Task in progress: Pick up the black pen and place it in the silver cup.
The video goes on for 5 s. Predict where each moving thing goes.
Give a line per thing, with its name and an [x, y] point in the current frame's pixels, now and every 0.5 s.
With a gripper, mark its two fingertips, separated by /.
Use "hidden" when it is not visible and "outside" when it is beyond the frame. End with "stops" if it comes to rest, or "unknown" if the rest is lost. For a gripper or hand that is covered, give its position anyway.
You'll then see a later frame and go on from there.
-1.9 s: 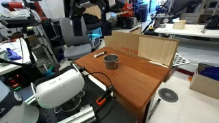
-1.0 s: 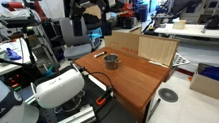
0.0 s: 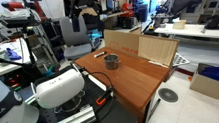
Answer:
gripper: [101, 31]/[78, 32] [99, 28]/[80, 30] [102, 29]/[85, 31] [104, 28]/[89, 31] [105, 32]/[92, 33] [103, 39]/[92, 38] [104, 44]/[94, 41] [104, 49]/[95, 46] [104, 51]/[96, 48] [105, 54]/[98, 51] [106, 55]/[101, 54]

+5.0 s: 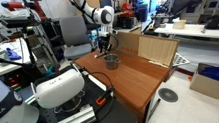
black and white marker pen: [101, 55] [101, 55] [101, 52] [103, 51] [105, 50] [108, 50] [109, 53] [110, 56] [112, 58] stops
gripper: [106, 55]/[101, 54] [105, 54]/[103, 54] [104, 51]/[103, 51] [105, 48]/[103, 47] [109, 43]/[106, 42] [112, 47]/[110, 47] [114, 49]/[112, 49] [115, 52]/[113, 52] [115, 54]/[111, 54] [116, 54]/[107, 54] [114, 50]/[103, 50]

